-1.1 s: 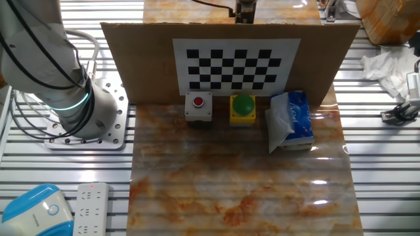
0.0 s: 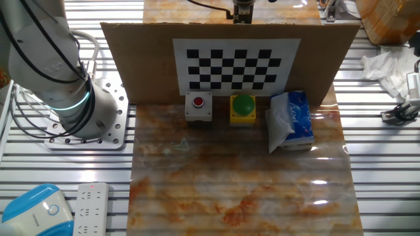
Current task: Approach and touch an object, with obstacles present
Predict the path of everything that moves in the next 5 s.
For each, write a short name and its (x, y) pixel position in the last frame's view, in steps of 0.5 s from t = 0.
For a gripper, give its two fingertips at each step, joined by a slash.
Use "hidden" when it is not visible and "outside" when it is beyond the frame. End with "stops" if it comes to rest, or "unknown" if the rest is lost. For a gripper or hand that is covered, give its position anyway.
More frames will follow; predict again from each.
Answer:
gripper: (241, 50)/(241, 50) (245, 48)/(245, 48) (245, 49)/(245, 49) (245, 48)/(245, 48) (244, 47)/(244, 47) (244, 47)/(244, 47) (246, 46)/(246, 46) (250, 40)/(250, 40) (248, 31)/(248, 31) (238, 23)/(238, 23) (232, 21)/(232, 21)

